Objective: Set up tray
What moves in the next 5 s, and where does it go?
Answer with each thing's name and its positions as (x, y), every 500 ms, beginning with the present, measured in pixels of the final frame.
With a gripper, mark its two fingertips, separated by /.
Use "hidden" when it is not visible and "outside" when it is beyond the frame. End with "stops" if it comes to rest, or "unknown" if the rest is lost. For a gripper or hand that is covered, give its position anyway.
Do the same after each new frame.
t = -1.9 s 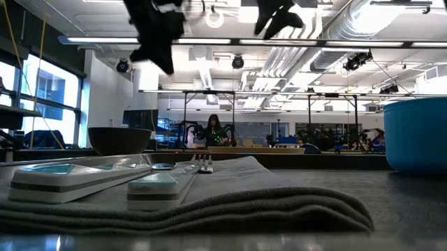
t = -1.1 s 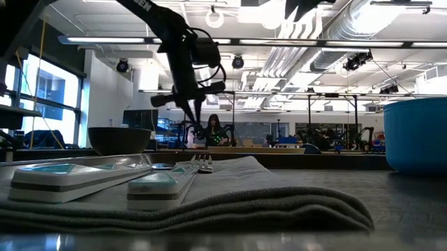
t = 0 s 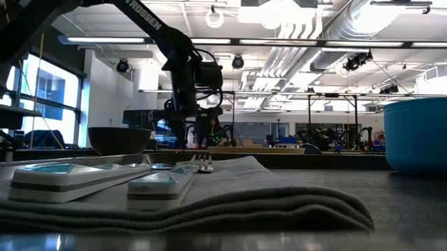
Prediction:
spoon with teal handle: hidden hidden hidden hidden hidden hidden (200, 134) (209, 115) (223, 83) (241, 121) (252, 153)
robot's left gripper: (185, 147)/(201, 145) (185, 158)/(194, 157) (187, 157)/(188, 157) (187, 157)/(189, 157) (184, 157)/(186, 157) (190, 154)/(192, 154) (194, 136)/(196, 136) (219, 110)/(222, 109) (218, 95)/(221, 95) (239, 115)/(244, 113) (240, 160)/(245, 158)
robot's right gripper: outside outside/(296, 1) outside/(296, 2) outside/(294, 2) outside/(293, 0) outside outside outside outside outside outside

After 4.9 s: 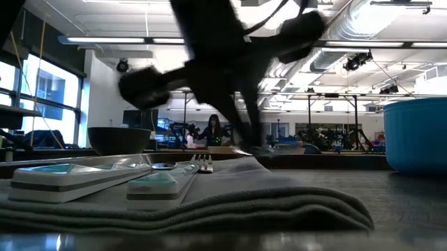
spoon with teal handle: (254, 151) (242, 160) (242, 171) (241, 166) (242, 164) (240, 171) (239, 175) stops
robot's left gripper: (247, 152)/(252, 151) (231, 160)/(236, 159) (231, 167)/(237, 166) (230, 166)/(236, 165) (229, 167)/(236, 165) (227, 167)/(244, 162) (232, 159)/(248, 154) (264, 64)/(275, 59) outside outside outside
robot's right gripper: outside outside outside outside outside outside outside outside outside/(326, 3) (287, 40)/(291, 44) (259, 66)/(267, 71)

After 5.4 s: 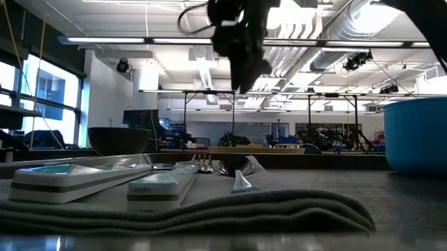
beige plate: (256, 151) (256, 151) (256, 151) (256, 151) (262, 148) (268, 130) (277, 109) (301, 87) (330, 70) (366, 72) (370, 71)
robot's right gripper: (236, 91)/(243, 96) (231, 118)/(236, 121) (253, 150)/(256, 150) (252, 155)/(254, 155) (258, 153)/(258, 153) (256, 111)/(256, 111) (254, 76)/(255, 76) (267, 46)/(267, 46) outside outside outside

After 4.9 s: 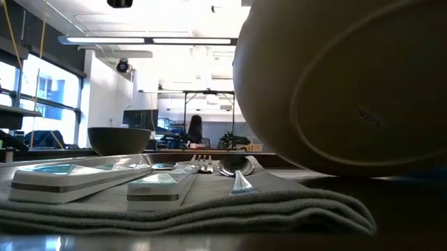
beige plate: (367, 70) (380, 75) (393, 80) (406, 94) (424, 143) (416, 157) (400, 154) (398, 155) (398, 159) stops
robot's left gripper: outside outside outside outside outside outside outside outside outside outside (135, 41)/(137, 40)

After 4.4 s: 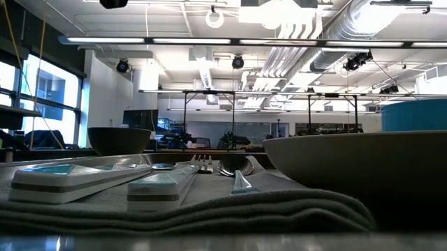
dark bowl: (119, 141) (119, 141) (119, 141) (119, 141) (119, 141) (119, 141) (119, 141) (118, 141) (125, 130) (145, 102) (177, 72)
robot's left gripper: outside (140, 33)/(141, 32) (127, 82)/(134, 80) (130, 111)/(134, 110) (138, 111)/(141, 110) (136, 114)/(142, 113) (136, 122)/(142, 121) (135, 131)/(142, 131) (142, 134)/(142, 134) (142, 110)/(142, 110) (186, 29)/(186, 28)
robot's right gripper: outside outside outside outside outside/(304, 8) (329, 36)/(337, 43) (345, 43)/(360, 49) (342, 43)/(356, 49) (345, 40)/(357, 47) (353, 37)/(362, 44) (382, 7)/(388, 17)

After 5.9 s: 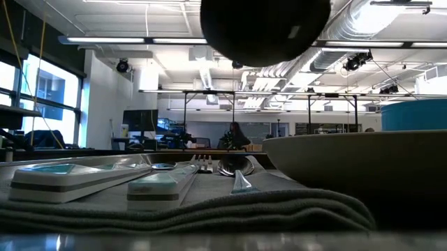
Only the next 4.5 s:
dark bowl: (265, 15) (258, 24) (258, 27) (252, 29) (251, 30) (255, 29) (259, 29) (304, 46) (349, 63) (395, 80)
robot's left gripper: outside outside outside outside outside (212, 4)/(209, 3) (222, 6)/(216, 5) outside outside outside
robot's right gripper: outside outside/(314, 10) outside/(288, 26) (288, 24)/(299, 39) (289, 16)/(300, 33) (286, 30)/(299, 48) (290, 47)/(291, 48) (305, 55)/(305, 55) (349, 43)/(349, 43) (354, 99)/(354, 99)

